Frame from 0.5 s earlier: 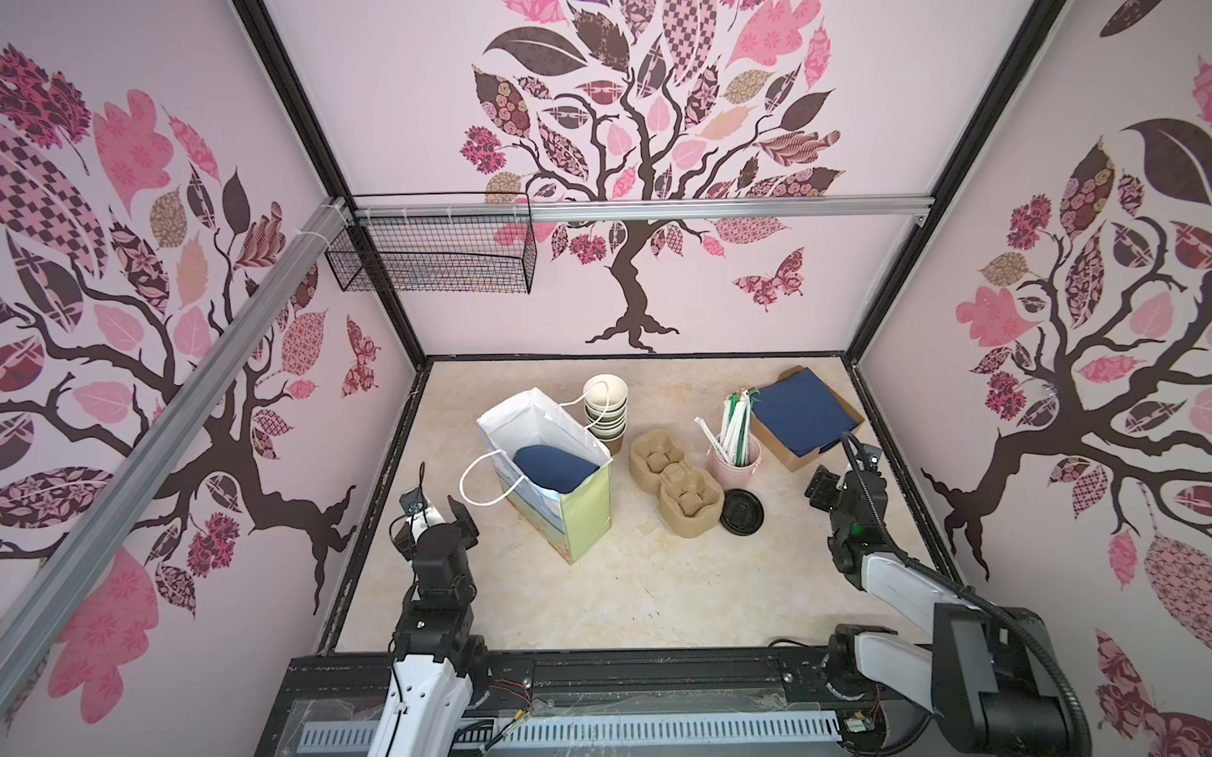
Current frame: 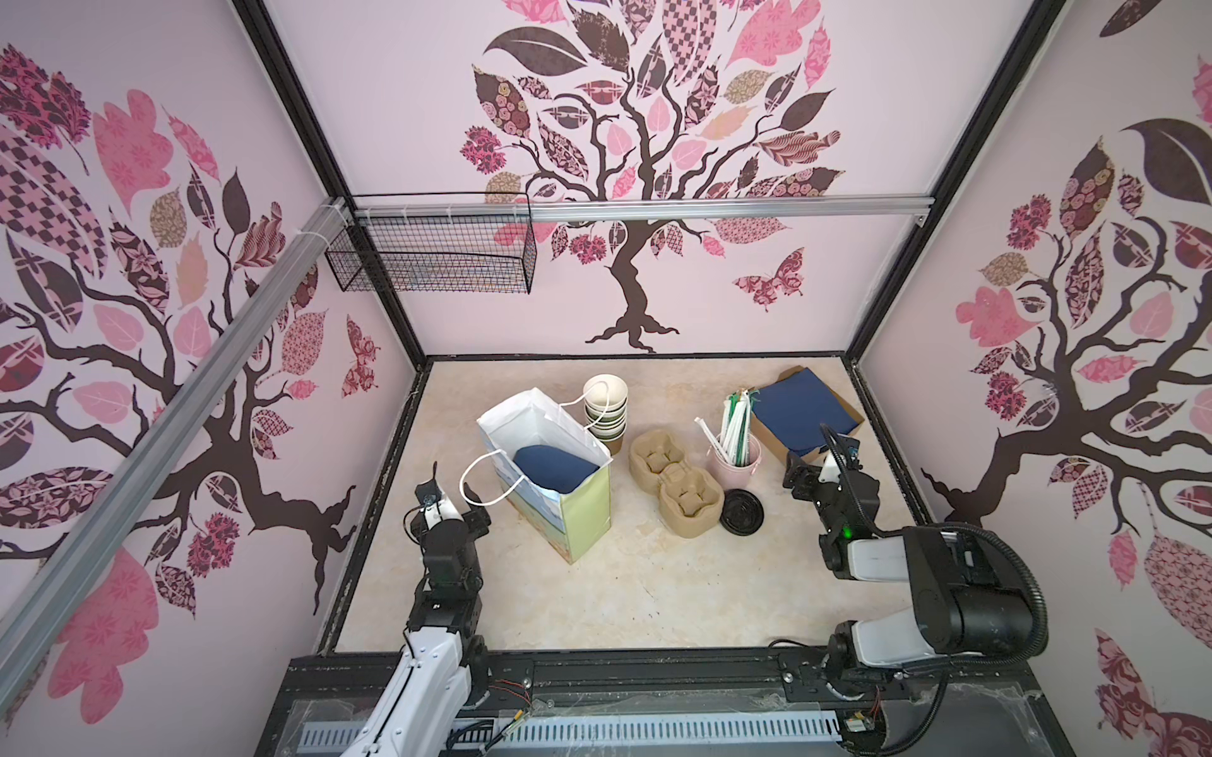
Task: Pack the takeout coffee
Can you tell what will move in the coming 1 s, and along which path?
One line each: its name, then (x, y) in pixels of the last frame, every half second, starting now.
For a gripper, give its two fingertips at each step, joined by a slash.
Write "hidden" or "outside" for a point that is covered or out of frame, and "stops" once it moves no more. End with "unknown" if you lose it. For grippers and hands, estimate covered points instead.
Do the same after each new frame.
robot's left gripper: (429, 500)/(466, 485) (451, 491)/(487, 481) (464, 470)/(498, 463)

